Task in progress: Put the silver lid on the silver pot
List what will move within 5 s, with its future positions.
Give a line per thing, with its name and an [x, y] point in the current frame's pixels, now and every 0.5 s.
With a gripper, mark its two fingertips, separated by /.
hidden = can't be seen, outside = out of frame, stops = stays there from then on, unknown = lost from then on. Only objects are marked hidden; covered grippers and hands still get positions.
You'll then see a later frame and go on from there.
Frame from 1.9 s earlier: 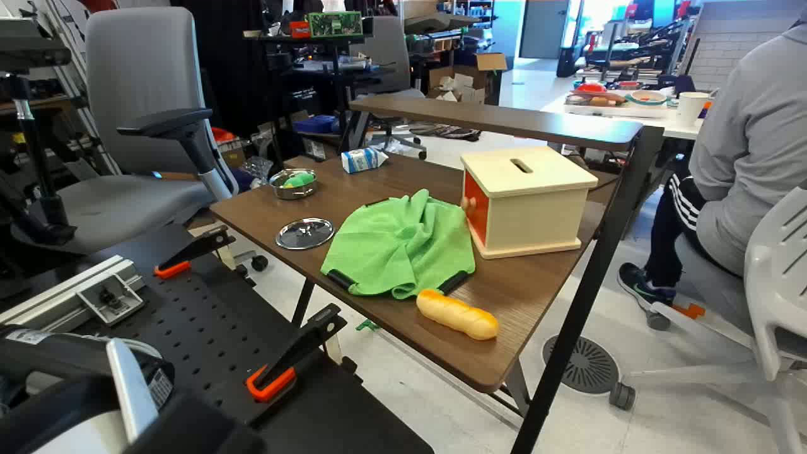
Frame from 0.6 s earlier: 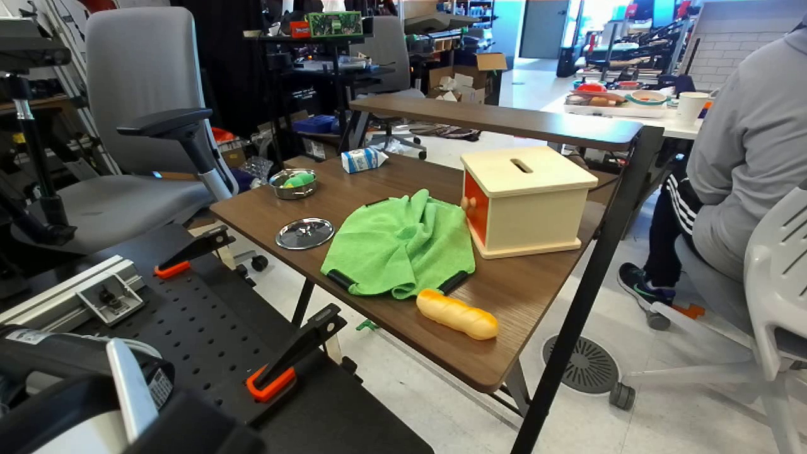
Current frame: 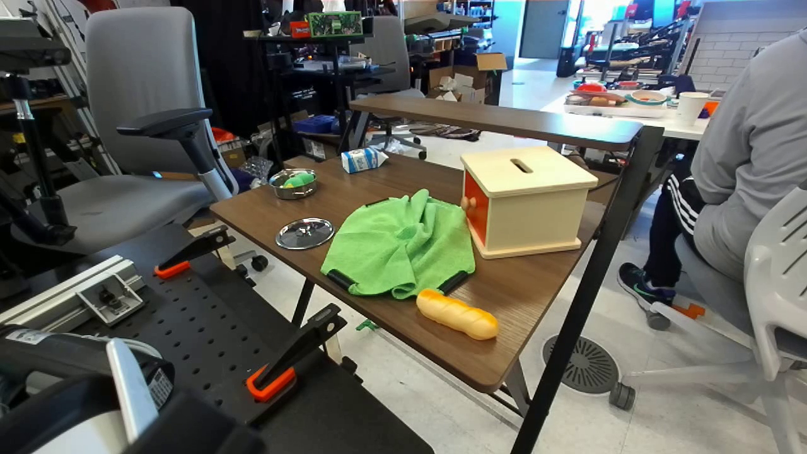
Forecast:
gripper: outside outside outside [188, 68]/[136, 59] [204, 127]/[164, 123] [236, 188]/[201, 178] [281, 217]/[251, 206] [303, 220]/[277, 209] [306, 226]/[283, 216] [315, 231]/[293, 219] [315, 233]/[304, 224]

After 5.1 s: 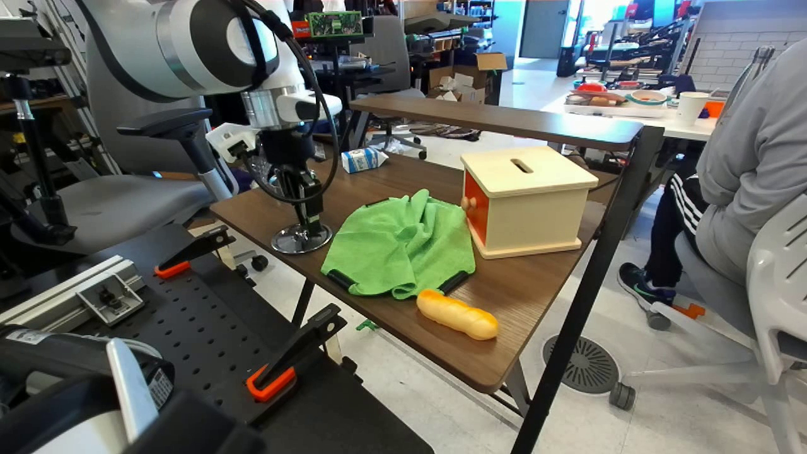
silver lid: [301, 238] [294, 236] [294, 233] [294, 233] [294, 233] [294, 233] [294, 233] [296, 233] [302, 231] [307, 230] [322, 189]
gripper: [315, 232]/[306, 224] [316, 229]/[316, 229] [327, 221]/[323, 218] [319, 183]/[304, 170] [280, 192]/[259, 175] [274, 216]/[253, 197] [281, 235]/[260, 216] [294, 240]/[275, 223] [300, 237]/[291, 229] [304, 231]/[299, 227] [320, 193]/[315, 190]

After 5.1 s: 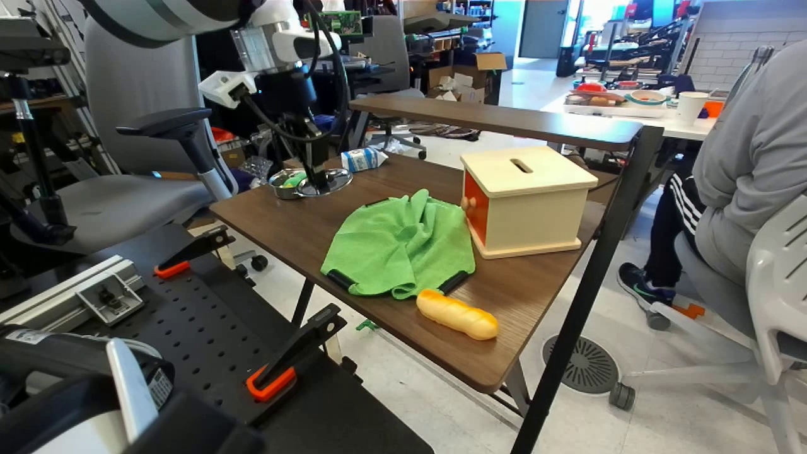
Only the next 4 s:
silver lid: [324, 183] [295, 155] [266, 127] [270, 162] [284, 174] [294, 177] stops
gripper: [321, 183]/[316, 180] [286, 122]/[280, 120] [265, 127]/[259, 126] [271, 160]/[265, 159] [285, 172]/[279, 171] [292, 177]/[287, 175] [298, 175]/[292, 174] [304, 177]/[286, 172] [321, 163]/[297, 156]

